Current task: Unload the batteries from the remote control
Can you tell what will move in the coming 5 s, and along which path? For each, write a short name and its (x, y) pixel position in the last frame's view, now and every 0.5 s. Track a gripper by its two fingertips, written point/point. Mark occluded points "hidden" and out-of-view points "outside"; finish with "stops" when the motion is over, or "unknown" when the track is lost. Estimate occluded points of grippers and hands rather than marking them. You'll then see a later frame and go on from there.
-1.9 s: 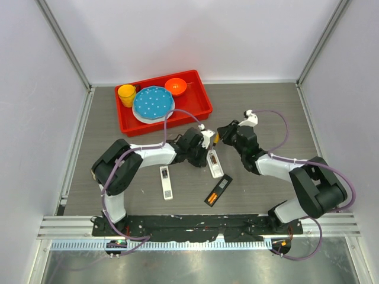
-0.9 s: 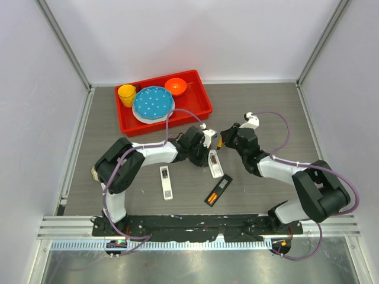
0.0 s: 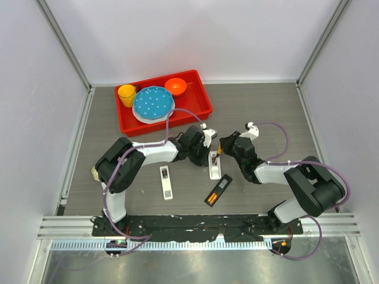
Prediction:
orange-handled screwdriver: (218, 153) (218, 153) (219, 151) (221, 150) (224, 150) (228, 155) (232, 159) (232, 160) (236, 160) stops
black remote with orange batteries: (218, 190) (218, 190) (218, 190) (218, 190) (218, 190) (218, 190) (218, 190) (221, 187) (226, 176) (232, 172) (231, 172)
small dark battery: (214, 160) (214, 160) (211, 154) (207, 147) (205, 142) stops
robot's left gripper: (208, 165)/(208, 165) (208, 165)/(208, 165) (209, 165)/(209, 165) (204, 166)/(206, 167) (191, 156)/(206, 166) (202, 183)/(218, 197) (207, 196)/(215, 203) (209, 191)/(215, 197) (214, 178)/(219, 184) (219, 174)/(224, 183) (215, 174)/(221, 185)
robot's right gripper: (221, 140)/(224, 141) (221, 140)/(223, 141) (213, 134)/(216, 135) (215, 133)/(218, 133) (228, 136)/(230, 136) (232, 144)/(235, 144) (234, 146)/(237, 146) (235, 146)/(238, 147) (238, 145)/(241, 146) (241, 147)/(244, 148) (241, 148)/(244, 149)

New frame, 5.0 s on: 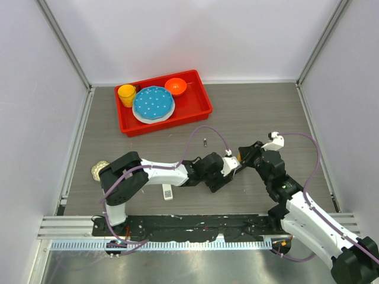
orange-handled screwdriver: (238, 161) (236, 159) (232, 161) (221, 161) (216, 161) (217, 162) (218, 163) stops
robot's left gripper: (215, 174)/(222, 186) (215, 175)/(219, 182) (205, 170)/(215, 181) (215, 167)/(222, 177) (216, 170)/(216, 170) (217, 172)/(217, 173) (216, 174)/(216, 174) stops
robot's right gripper: (241, 148)/(244, 149) (238, 147)/(241, 148) (236, 146)/(239, 146) (222, 146)/(224, 147) (217, 146)/(220, 147) (217, 143)/(229, 145) (219, 149)/(224, 149) (219, 152)/(223, 152) (219, 156)/(222, 157) stops

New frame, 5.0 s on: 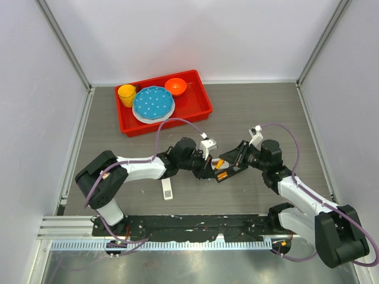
orange-handled screwdriver: (218, 166) (222, 166) (232, 164) hidden hidden hidden hidden hidden hidden hidden hidden
robot's left gripper: (216, 176)/(216, 176) (212, 170)/(218, 179) (215, 178)/(223, 191) (211, 174)/(221, 190) (219, 173)/(225, 183) (218, 172)/(225, 182) (216, 174)/(220, 181) stops
robot's right gripper: (221, 157)/(222, 157) (226, 156)/(228, 156) (235, 155)/(238, 156) (239, 154)/(241, 155) (242, 154)/(244, 155) (241, 154)/(244, 155) (240, 153)/(243, 154) (239, 152)/(242, 152) (239, 154)/(242, 155) stops

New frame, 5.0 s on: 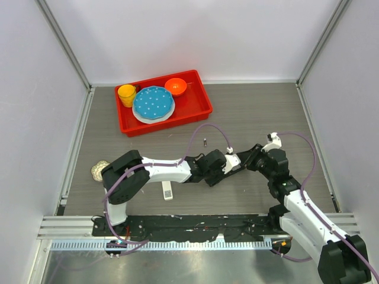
robot's right gripper: (237, 155)/(239, 155) (234, 155)/(236, 156) (238, 156)/(240, 157) (240, 156)/(242, 157) (238, 156)/(240, 157) (231, 158)/(233, 159) (239, 156)/(242, 157) (240, 155)/(242, 156) (238, 155)/(240, 156) (234, 154)/(237, 156) (229, 159)/(231, 161)

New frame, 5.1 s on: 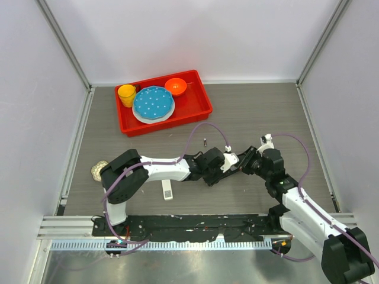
robot's right gripper: (229, 159)/(232, 160) (237, 155)/(240, 156) stops

